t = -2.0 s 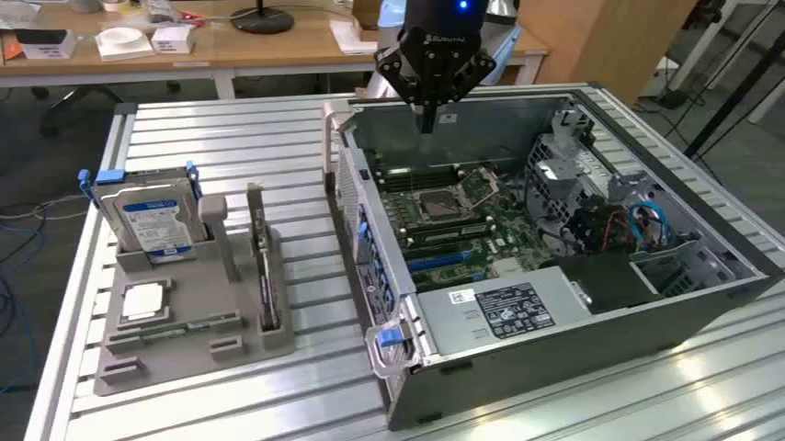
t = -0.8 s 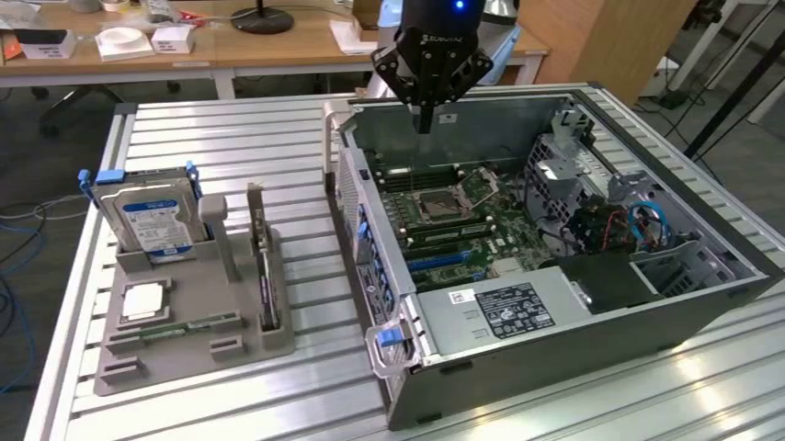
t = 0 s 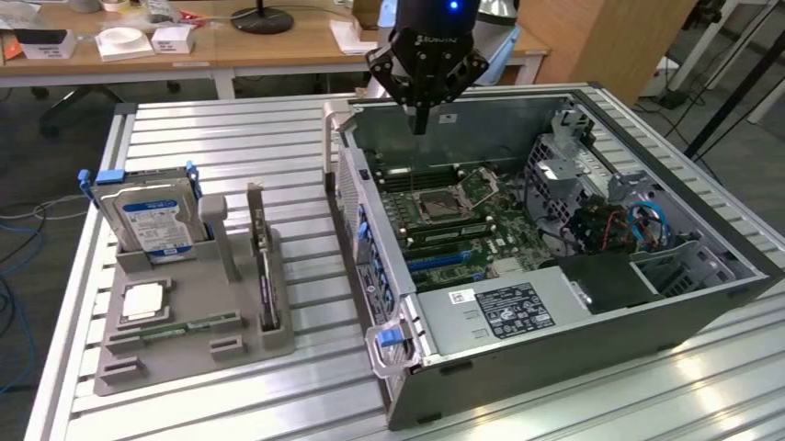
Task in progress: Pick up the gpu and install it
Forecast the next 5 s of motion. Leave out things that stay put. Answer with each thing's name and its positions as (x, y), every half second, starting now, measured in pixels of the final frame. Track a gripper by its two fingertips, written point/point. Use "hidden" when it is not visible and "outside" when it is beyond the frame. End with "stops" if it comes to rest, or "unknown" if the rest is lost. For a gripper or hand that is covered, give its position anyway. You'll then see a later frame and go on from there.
gripper: (416, 131)/(416, 131) (415, 132)/(414, 132) (412, 133)/(412, 133) (409, 135)/(408, 135) (406, 136)/(405, 136) (403, 137)/(402, 137) (400, 138)/(400, 138) (397, 139)/(397, 139) (395, 140)/(395, 140) (392, 141)/(391, 141) (388, 142)/(388, 142)

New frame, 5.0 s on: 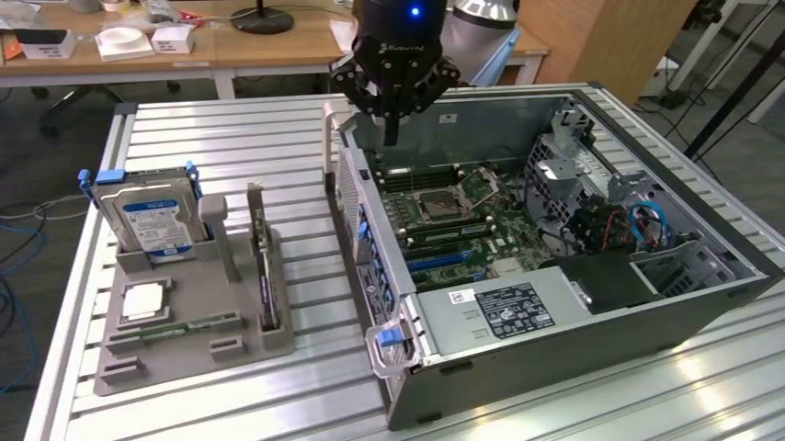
gripper: (388, 142)/(388, 142) (385, 143)/(384, 143) (382, 144)/(381, 144) (378, 145)/(378, 145) (376, 146)/(375, 146) (372, 147)/(372, 147) (370, 148)/(369, 148) (367, 149)/(366, 149) (364, 150)/(364, 150) stops

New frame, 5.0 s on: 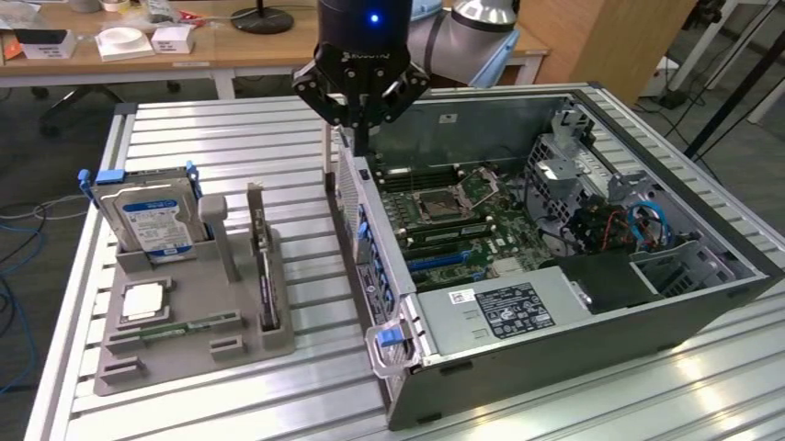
gripper: (359, 153)/(359, 153) (356, 155)/(356, 155) (355, 156)/(354, 156) (353, 159)/(353, 159) (349, 162)/(348, 162) (338, 163)/(337, 163) (324, 165)/(323, 165) (310, 167)/(309, 167) (295, 169)/(294, 169) (279, 171)/(278, 171) (266, 172)/(265, 172)

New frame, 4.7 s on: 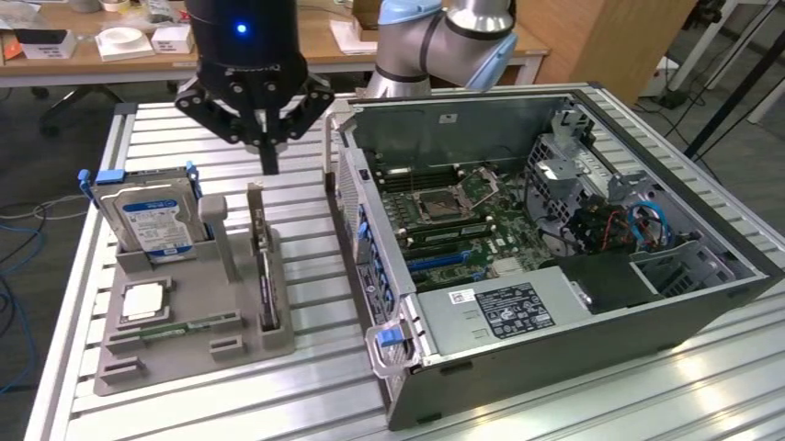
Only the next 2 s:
gripper: (273, 171)/(273, 171) (261, 173)/(260, 173) (249, 174)/(249, 174) (239, 175)/(238, 175) (238, 175)/(237, 175)

